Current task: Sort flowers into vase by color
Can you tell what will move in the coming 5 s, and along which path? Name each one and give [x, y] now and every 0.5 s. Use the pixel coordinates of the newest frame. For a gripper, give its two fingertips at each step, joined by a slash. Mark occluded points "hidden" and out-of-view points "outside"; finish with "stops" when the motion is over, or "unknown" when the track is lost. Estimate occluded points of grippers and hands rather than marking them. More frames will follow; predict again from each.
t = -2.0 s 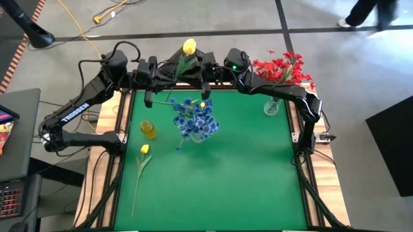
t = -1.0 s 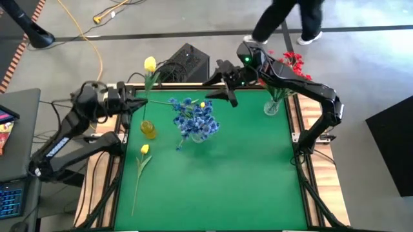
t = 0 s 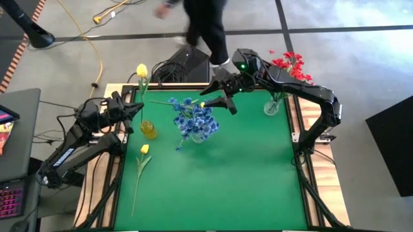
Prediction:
yellow tulip: [142, 90] [144, 90] [142, 91] [142, 93] [147, 109] stops
robot's left gripper: [144, 105]/[144, 105] [146, 104]/[146, 104] [145, 106]/[145, 106] [146, 108]/[146, 108] [144, 108]/[146, 110] [139, 116]/[140, 119] [146, 136]/[145, 139] [143, 142]/[143, 144] [146, 153]/[146, 156] [138, 165]/[141, 168] [139, 181]/[142, 184]

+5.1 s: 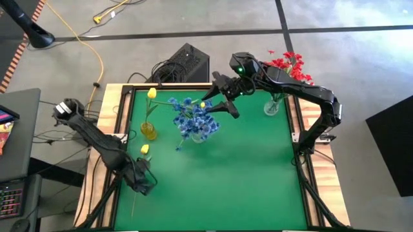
yellow tulip: [139, 174] [139, 174] [139, 174] [140, 174] [154, 176] [168, 179] [161, 164] [151, 125] [146, 111] stops
robot's left gripper: [139, 185]/[143, 187] [137, 183]/[141, 186] [135, 180]/[139, 182] [137, 182]/[140, 185] [141, 184]/[141, 184] [156, 186]/[156, 186] [163, 173]/[163, 173] [154, 124]/[154, 124] [144, 113]/[144, 113] [144, 114]/[144, 114] [145, 116]/[145, 116]

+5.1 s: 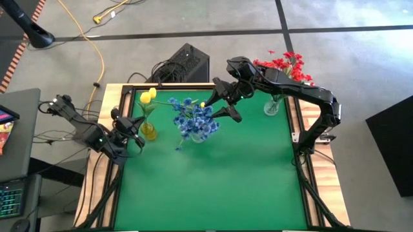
yellow tulip: [146, 113] [148, 118] [148, 123] stops
robot's left gripper: [145, 117]/[145, 117] [147, 125]/[147, 125] [147, 127]/[148, 128] [146, 129]/[149, 134] [143, 111]/[146, 117] [148, 81]/[152, 86] [155, 57]/[158, 61] [163, 67]/[165, 71] [167, 83]/[168, 88] [172, 98]/[172, 102] [173, 103]/[172, 107]
robot's right gripper: [210, 118]/[205, 107] [211, 107]/[207, 96] [213, 97]/[211, 87] [213, 97]/[211, 87] [213, 97]/[211, 87] [213, 97]/[211, 87] [217, 103]/[214, 93] [228, 105]/[225, 96] [240, 120]/[236, 110] [242, 127]/[237, 117] [241, 126]/[237, 116]

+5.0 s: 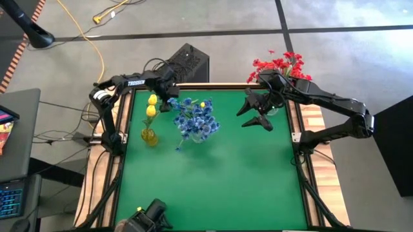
yellow tulip: [181, 104] [181, 102] [185, 73] [166, 53] [136, 53] [136, 69] [131, 84] [140, 93] [144, 97] stops
robot's left gripper: [173, 103]/[172, 107] [172, 105]/[172, 105] [172, 82]/[172, 82] [157, 67]/[157, 67] [140, 72]/[140, 72] [137, 88]/[137, 88] [137, 103]/[137, 103] [146, 112]/[146, 112] stops
robot's right gripper: [241, 126]/[237, 116] [241, 125]/[237, 114] [241, 124]/[236, 114] [239, 122]/[235, 112] [239, 122]/[234, 111] [236, 120]/[232, 109] [235, 119]/[232, 108] [235, 123]/[231, 112] [234, 123]/[230, 112] [225, 115]/[222, 104] [192, 102]/[190, 91]

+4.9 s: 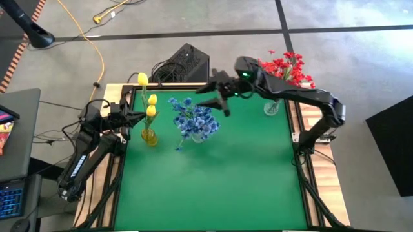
yellow tulip: [145, 99] [145, 99] [145, 99] [145, 99] [145, 100] [145, 101] [146, 103] [146, 109] stops
robot's left gripper: [146, 115]/[146, 115] [146, 115]/[146, 115] [146, 115]/[146, 115] [146, 115]/[146, 115] [146, 116]/[146, 116] [146, 115]/[146, 116] [145, 114]/[145, 116] [134, 106]/[136, 109] [134, 108]/[135, 113] [139, 107]/[141, 116] [145, 109]/[145, 118]
robot's right gripper: [199, 105]/[197, 94] [168, 104]/[165, 93] [152, 103]/[150, 92] [149, 97]/[149, 86] [148, 88]/[149, 81] [148, 92]/[148, 86] [149, 97]/[149, 91] [150, 102]/[149, 96] [148, 108]/[147, 101] [147, 104]/[146, 98] [147, 103]/[146, 97]

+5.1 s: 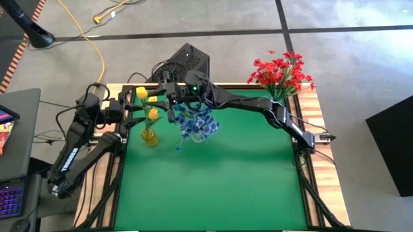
yellow tulip: [145, 111] [145, 110] [145, 109] [145, 110] [143, 112] [141, 114] [146, 120] stops
robot's left gripper: [145, 109]/[146, 118] [146, 109]/[146, 114] [146, 111]/[146, 111] [146, 110]/[146, 110] [142, 115]/[142, 115] [140, 113]/[140, 114] [139, 110]/[140, 115] [139, 105]/[141, 110] [130, 96]/[133, 101] [130, 103]/[130, 110] [133, 108]/[132, 114]
robot's right gripper: [146, 103]/[146, 96] [146, 103]/[146, 96] [146, 102]/[146, 95] [151, 101]/[151, 89] [158, 93]/[156, 81] [180, 77]/[179, 65] [201, 71]/[201, 59] [210, 73]/[210, 62] [225, 78]/[225, 67] [235, 94]/[236, 84] [238, 118]/[239, 107]

